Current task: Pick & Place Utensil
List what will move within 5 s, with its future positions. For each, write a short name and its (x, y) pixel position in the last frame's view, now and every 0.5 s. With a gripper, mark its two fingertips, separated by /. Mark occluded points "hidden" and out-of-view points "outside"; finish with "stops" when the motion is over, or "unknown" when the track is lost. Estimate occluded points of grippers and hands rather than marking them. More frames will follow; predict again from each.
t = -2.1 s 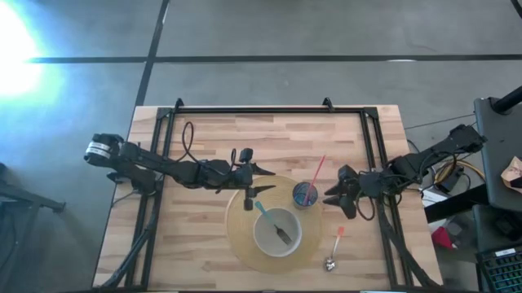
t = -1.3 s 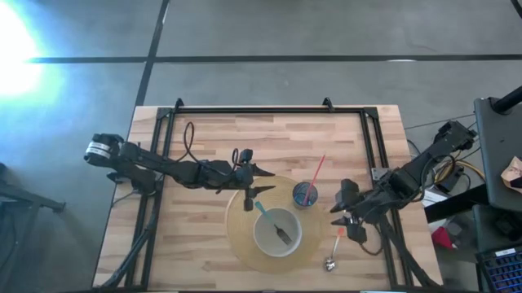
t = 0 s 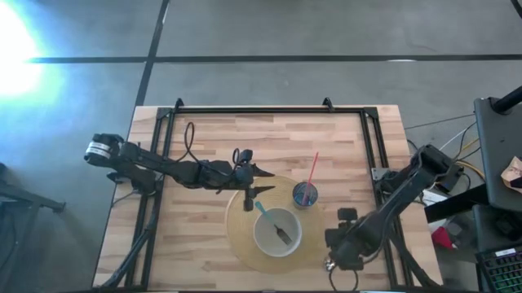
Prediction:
metal spoon with orange handle: (334, 250) hidden (334, 250) (334, 250) (334, 250) (331, 239) (329, 229) (325, 216) (318, 195) (312, 176) (306, 165)
robot's right gripper: (344, 245)/(343, 238) (339, 255)/(337, 248) (338, 255)/(334, 249) (337, 253)/(333, 247) (335, 254)/(332, 249) (334, 251)/(334, 251) (335, 246)/(335, 246) (321, 225)/(321, 224) (311, 202)/(311, 202) (307, 183)/(307, 183) (303, 168)/(303, 168)

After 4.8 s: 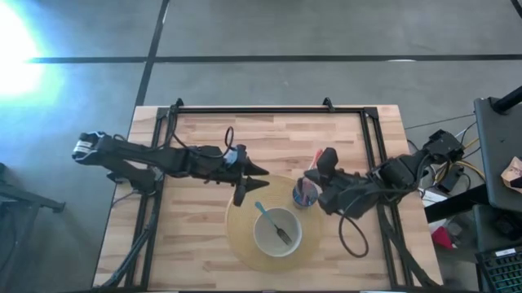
metal spoon with orange handle: (309, 169) (300, 158) (288, 156) (283, 158) (278, 159) (275, 159) (273, 159) (274, 161) (275, 164) (274, 164) (270, 158)
robot's left gripper: (267, 173)/(268, 182) (267, 170)/(268, 179) (262, 168)/(264, 177) (256, 167)/(259, 176) (258, 167)/(261, 176) (258, 164)/(261, 172) (258, 164)/(261, 172) (259, 166)/(259, 167) (260, 168)/(260, 168) (259, 167)/(259, 167) (255, 161)/(255, 161)
robot's right gripper: (306, 174)/(306, 174) (297, 160)/(297, 160) (285, 158)/(285, 158) (278, 161)/(278, 161) (275, 161)/(274, 161) (272, 160)/(272, 160) (270, 160)/(270, 160) (270, 160)/(270, 160) (270, 161)/(268, 159) (272, 161)/(268, 158) (277, 159)/(274, 154)

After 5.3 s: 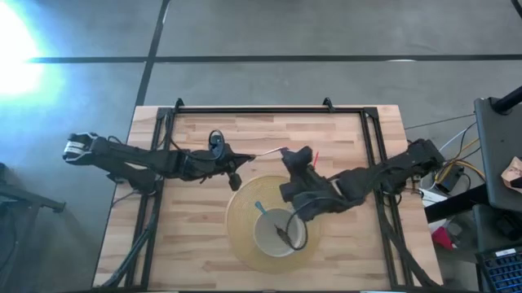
metal spoon with orange handle: (266, 153) (261, 154) (259, 161) (259, 168) (262, 174) (264, 180) (265, 181) (265, 181) (264, 181) (266, 182) (269, 183)
robot's left gripper: (249, 156)/(249, 156) (243, 156)/(243, 156) (247, 164)/(247, 164) (249, 169)/(249, 169) (257, 174)/(257, 174) (258, 179)/(258, 179) stops
robot's right gripper: (283, 158)/(282, 151) (294, 176)/(297, 167) (310, 171)/(314, 162) (306, 179)/(310, 169) (294, 186)/(297, 176) (279, 192)/(280, 181) (271, 187)/(272, 176) (267, 186)/(268, 178) (268, 182)/(268, 181) stops

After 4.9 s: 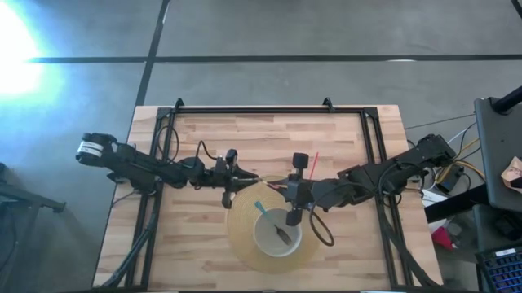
metal spoon with orange handle: (268, 183) (276, 181) (284, 179) (286, 182) (284, 198) (283, 212) (275, 215) (270, 212) (269, 214) (270, 218) (270, 220)
robot's right gripper: (269, 184)/(269, 184) (273, 183)/(273, 183) (289, 178)/(289, 178) (288, 177)/(288, 177) (281, 192)/(281, 192) (281, 209)/(281, 209) (276, 208)/(276, 208) (270, 199)/(270, 199) (269, 205)/(269, 205) (270, 210)/(270, 210) (269, 212)/(269, 212)

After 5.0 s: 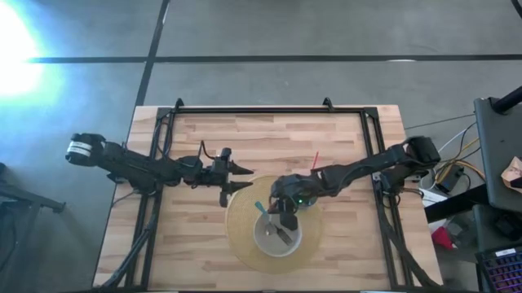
metal spoon with orange handle: (270, 220) (270, 220) (271, 220) (271, 221) (271, 225) (276, 228) stops
robot's left gripper: (253, 173)/(253, 183) (253, 173)/(253, 183) (253, 173)/(253, 183) (253, 173)/(253, 183) (253, 173)/(253, 183) (253, 173)/(253, 183) (253, 173)/(253, 183) (248, 170)/(247, 180) (227, 166)/(227, 173) (207, 166)/(207, 166) (206, 171)/(206, 171)
robot's right gripper: (269, 212)/(269, 212) (268, 214)/(268, 214) (270, 209)/(270, 207) (271, 208)/(271, 203) (270, 210)/(271, 202) (271, 209)/(272, 201) (272, 208)/(273, 199) (282, 207)/(280, 200) (305, 196)/(303, 191) (322, 178)/(322, 177) (328, 168)/(328, 168)

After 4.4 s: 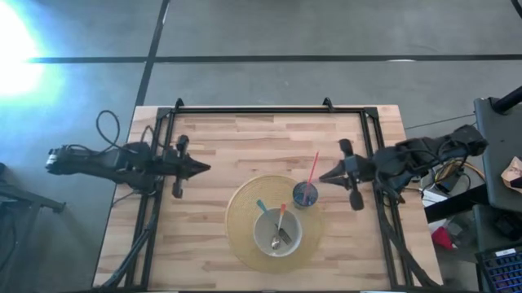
robot's left gripper: (210, 166)/(210, 167) (205, 170)/(205, 170) (207, 174)/(207, 174) stops
robot's right gripper: (319, 181)/(319, 180) (326, 168)/(326, 168) (330, 170)/(330, 170) (341, 157)/(341, 157) (345, 158)/(345, 158) (339, 176)/(339, 176) (332, 163)/(332, 163) stops

